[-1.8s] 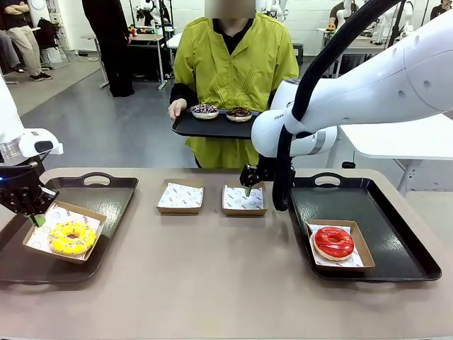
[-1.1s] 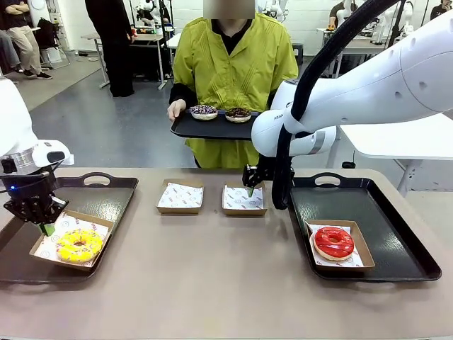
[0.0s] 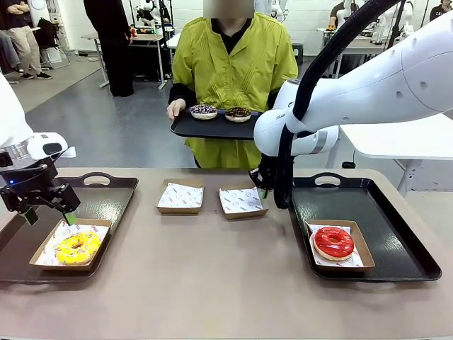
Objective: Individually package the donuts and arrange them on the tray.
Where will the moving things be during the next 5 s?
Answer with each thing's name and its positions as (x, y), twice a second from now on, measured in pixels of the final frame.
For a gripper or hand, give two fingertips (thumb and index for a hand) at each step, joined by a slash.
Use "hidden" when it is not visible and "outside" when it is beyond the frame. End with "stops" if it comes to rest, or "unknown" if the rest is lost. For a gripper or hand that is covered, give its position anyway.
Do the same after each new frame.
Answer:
lined brown paper box: (243, 201) (253, 165) (267, 120) (258, 130) (258, 130) (258, 130) (258, 130) (258, 131) (258, 132) (263, 133) (288, 134)
chocolate glazed donut: (238, 114) (238, 114) (238, 113) (239, 113) (238, 114) (238, 116) (238, 105) (246, 113) (254, 131) (259, 133) (283, 133)
purple and white sprinkled donut: (203, 112) (204, 111) (205, 110) (205, 110) (204, 114) (204, 117) (205, 118) (207, 118) (206, 121) (201, 123) (196, 124)
small black serving tray: (224, 125) (224, 124) (224, 124) (224, 124) (224, 125) (224, 127) (225, 129) (228, 131) (228, 133) (221, 134) (216, 135)
hand on the left: (176, 115)/(173, 120) (176, 115)/(173, 120) (176, 115)/(173, 120) (175, 115)/(173, 123) (219, 99)/(225, 93) (230, 112)/(242, 111) (230, 107)/(249, 108) (232, 117)/(253, 117) (226, 133)/(244, 128) (176, 111)/(186, 101) (169, 119)/(174, 115)
robot's left gripper: (71, 224)/(36, 223) (66, 209)/(34, 213) (19, 169)/(8, 191) outside stops
robot's right gripper: (263, 196)/(263, 196) (264, 167)/(264, 167) (291, 116)/(291, 116) (281, 124)/(281, 124) stops

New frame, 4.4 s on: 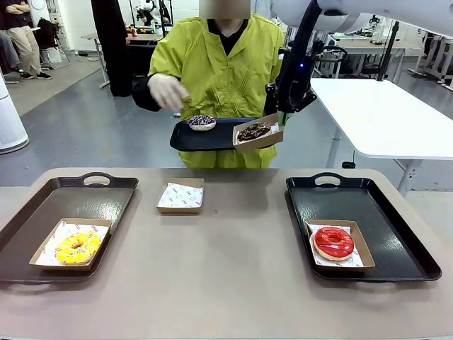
lined brown paper box: (258, 133) (283, 134) (307, 135) (351, 143) (348, 166) (346, 173) (346, 172) (345, 172) (345, 172) (342, 179) (339, 186)
chocolate glazed donut: (254, 132) (278, 133) (301, 134) (344, 142) (342, 166) (338, 174) (338, 173) (338, 173) (338, 173) (336, 180) (333, 187)
purple and white sprinkled donut: (202, 123) (197, 124) (192, 125) (188, 125) (197, 123) (206, 122) (209, 120) stops
small black serving tray: (222, 134) (217, 135) (212, 136) (210, 136) (218, 134) (228, 133) (230, 132) stops
hand on the left: (177, 109)/(188, 98) (171, 117)/(176, 112) (164, 125)/(164, 126) (161, 130)/(157, 135) (169, 128)/(166, 132) (179, 127)/(177, 131) (182, 125)/(179, 130) stops
hand on the right: outside outside outside (260, 132)/(265, 137) (268, 130)/(273, 136) (277, 129)/(281, 134) stops
robot's left gripper: outside outside (9, 152)/(2, 181) (64, 133)/(38, 150) (115, 134)/(84, 138) (161, 141)/(133, 142) (172, 172)/(145, 169) (170, 187)/(142, 185) (170, 185)/(143, 184) (171, 188)/(143, 186) (178, 194)/(151, 193)
robot's right gripper: (282, 125)/(281, 125) (282, 125)/(281, 125) (303, 124)/(302, 124) (372, 133)/(372, 133) (372, 158)/(371, 158) (368, 168)/(368, 168) (368, 167)/(368, 167) (368, 167)/(368, 167) (368, 167)/(368, 167) (368, 168)/(368, 168) (362, 179)/(362, 179)

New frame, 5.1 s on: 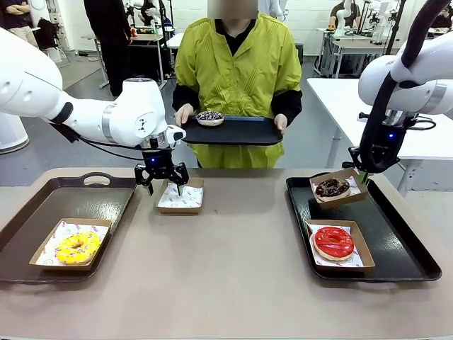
lined brown paper box: (339, 188) (339, 194) (340, 200) stops
lined brown paper box: (181, 196) (181, 196) (181, 196) (183, 193) (184, 191) (185, 174) (186, 136) stops
chocolate glazed donut: (333, 189) (333, 195) (337, 202) stops
purple and white sprinkled donut: (210, 118) (210, 117) (210, 117) (210, 116) (210, 116) (210, 115) (210, 115) (212, 113) (204, 122) (196, 132) (192, 138)
hand on the left: (183, 123)/(180, 127) (183, 122)/(180, 127) (184, 121)/(180, 126) (184, 119)/(180, 125) (184, 118)/(180, 124) (189, 117)/(190, 122) (201, 118)/(214, 119) (202, 113)/(219, 115) (197, 112)/(213, 115) (191, 111)/(206, 114) (187, 108)/(199, 110)
robot's left gripper: (179, 194)/(152, 194) (178, 195)/(156, 195) (174, 195)/(160, 195) (169, 195)/(165, 195) (167, 194)/(167, 194) (167, 165)/(166, 165) (167, 133)/(166, 133) stops
robot's right gripper: (361, 181)/(361, 181) (364, 186)/(357, 185) (375, 186)/(349, 182) (377, 187)/(349, 182) (377, 181)/(347, 174) (418, 159)/(404, 135) outside outside stops

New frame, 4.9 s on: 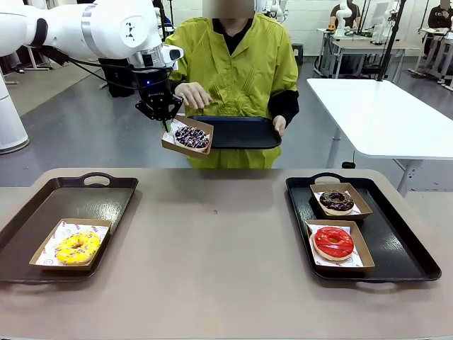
lined brown paper box: (188, 136) (188, 136) (188, 136) (181, 132) (158, 129) (119, 140) (86, 164) (83, 175) (82, 177) (82, 179) (84, 186)
purple and white sprinkled donut: (192, 138) (192, 138) (192, 138) (185, 135) (162, 132) (123, 142) (91, 166) (88, 178) (87, 180) (88, 183) (89, 189)
small black serving tray: (228, 132) (223, 133) (217, 134) (219, 135) (237, 133) (272, 126) (306, 115) (319, 109) (332, 110) (360, 120) (373, 126)
hand on the left: (189, 106)/(202, 108) (179, 116)/(186, 119) (169, 126)/(169, 130) (168, 129)/(166, 135) (188, 129)/(186, 135) (230, 126)/(230, 134) (275, 118)/(276, 127) (315, 115)/(319, 123) (339, 117)/(345, 126) (370, 126)/(377, 135) (381, 132)/(391, 143)
hand on the right: (276, 130)/(280, 136) (271, 131)/(275, 137) (266, 132)/(270, 138) (268, 132)/(271, 138) (282, 126)/(287, 132) (304, 114)/(313, 118) (322, 103)/(333, 103) (315, 95)/(326, 93) (312, 94)/(322, 93) (339, 106)/(345, 104) (350, 113)/(357, 108)
robot's left gripper: (168, 130)/(167, 130) (168, 130)/(167, 130) (168, 130)/(167, 130) (168, 130)/(167, 130) (140, 119)/(140, 119) (98, 132)/(97, 132) (67, 157)/(66, 157) (63, 171)/(63, 171) (62, 170)/(62, 170) (62, 172)/(62, 172) (66, 179)/(66, 179)

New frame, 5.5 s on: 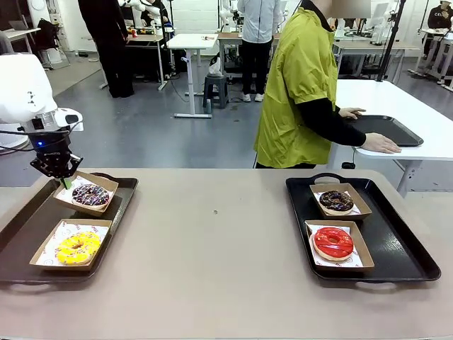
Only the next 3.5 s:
robot's left gripper: (67, 187)/(67, 187) (79, 184)/(57, 184) (81, 182)/(54, 182) (81, 178)/(54, 181) (37, 149)/(17, 168) outside outside outside

